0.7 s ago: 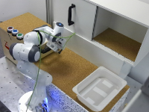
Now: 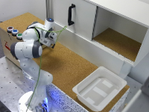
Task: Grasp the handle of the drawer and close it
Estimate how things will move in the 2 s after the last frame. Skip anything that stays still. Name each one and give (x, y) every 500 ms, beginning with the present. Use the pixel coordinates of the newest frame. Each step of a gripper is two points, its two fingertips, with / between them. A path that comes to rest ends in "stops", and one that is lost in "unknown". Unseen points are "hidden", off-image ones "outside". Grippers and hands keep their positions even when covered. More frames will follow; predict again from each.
gripper: (47, 42)/(47, 42) (47, 40)/(47, 40) (49, 39)/(43, 36) (50, 39)/(43, 35) (51, 34)/(44, 30)

